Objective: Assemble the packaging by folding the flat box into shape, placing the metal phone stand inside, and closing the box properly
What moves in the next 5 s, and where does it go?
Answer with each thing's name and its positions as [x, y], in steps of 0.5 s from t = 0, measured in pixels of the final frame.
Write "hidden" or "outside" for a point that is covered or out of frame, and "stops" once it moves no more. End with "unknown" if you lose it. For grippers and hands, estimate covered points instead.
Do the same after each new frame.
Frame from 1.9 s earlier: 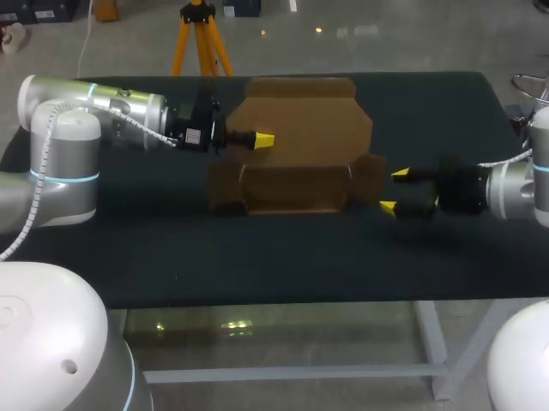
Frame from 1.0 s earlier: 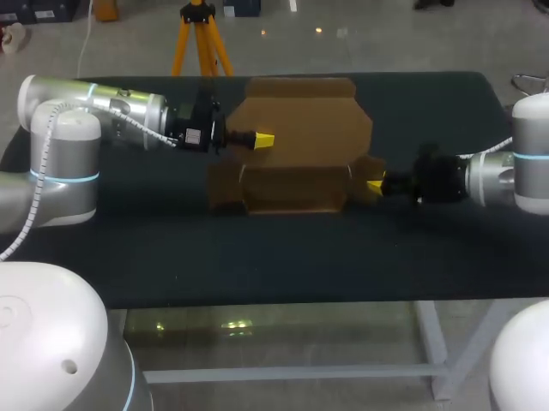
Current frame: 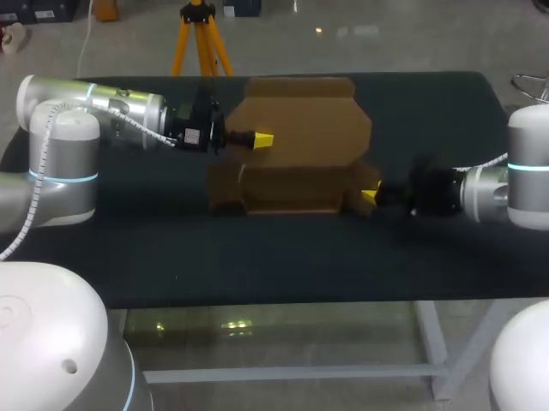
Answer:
robot's right gripper: [370, 191] [364, 198] [353, 206] [344, 208] [346, 213] [368, 223] [380, 206] [364, 193] [352, 188] [347, 189] [345, 187]

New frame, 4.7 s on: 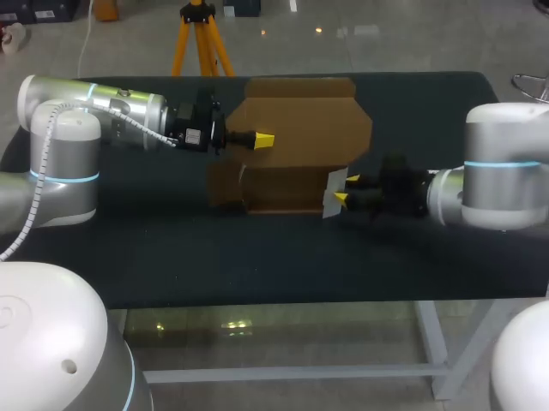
cardboard box: [293, 149] [292, 149] [291, 148] [291, 148] [291, 148] [292, 148] [292, 149] [293, 152] [296, 160] [300, 168] [306, 171]
robot's left gripper: [266, 139] [266, 139] [265, 139] [264, 139] [265, 139] [266, 139] [266, 139] [265, 139] [266, 138] [244, 134] [217, 136]
robot's right gripper: [346, 189] [344, 188] [340, 186] [338, 185] [340, 186] [343, 184] [343, 184] [343, 182] [343, 181] [343, 183] [353, 178]

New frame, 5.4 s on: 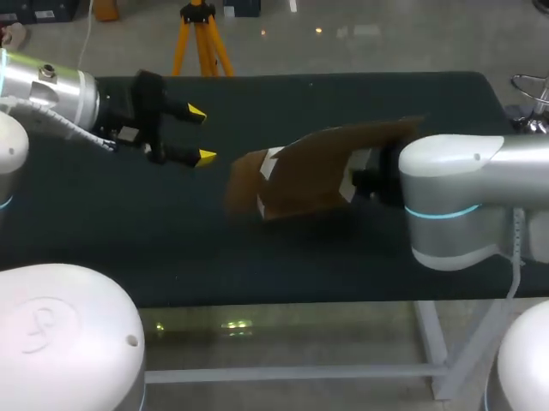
cardboard box: [314, 168] [328, 160] [338, 145] [348, 130] [344, 122] [333, 125] [322, 136] [315, 147] [309, 159] [306, 169] [304, 176]
robot's left gripper: [201, 136] [200, 129] [197, 121] [192, 128] [186, 131] [186, 132] [183, 142] stops
robot's right gripper: [357, 174] [360, 169] [372, 164] [379, 164] [381, 169] [380, 170] [375, 187] [374, 194] [374, 202] [371, 210] [369, 215]

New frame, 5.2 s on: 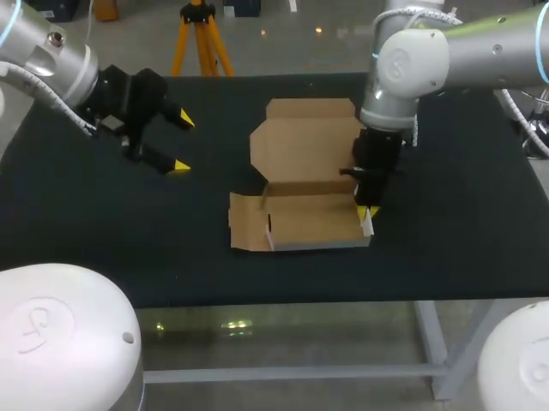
robot's right gripper: [369, 214] [365, 215] [362, 213] [361, 214] [363, 215] [362, 216] [363, 217] [365, 216] [356, 212] [362, 215] [364, 220]

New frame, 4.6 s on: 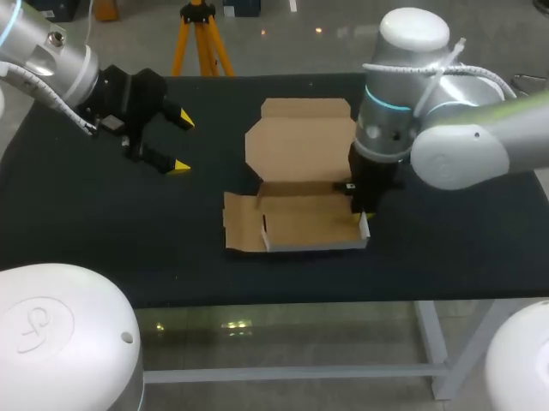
robot's left gripper: [183, 144] [183, 144] [183, 144] [183, 144] [189, 147] [197, 182] [195, 184] [191, 185] [198, 205] [212, 215] [220, 213]

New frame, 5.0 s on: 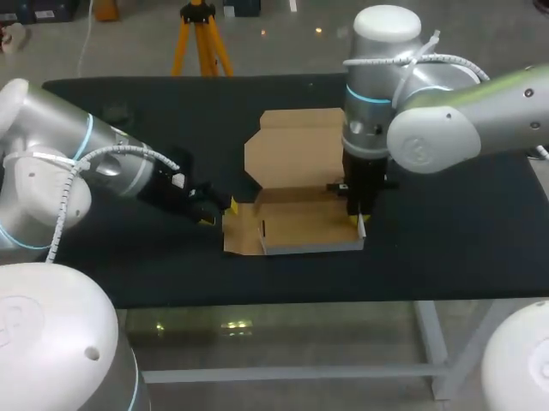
robot's left gripper: [220, 213] [224, 219] [233, 221] [245, 212] [254, 209] [234, 206] [207, 214] [205, 223] [209, 228] [221, 230] [234, 223]

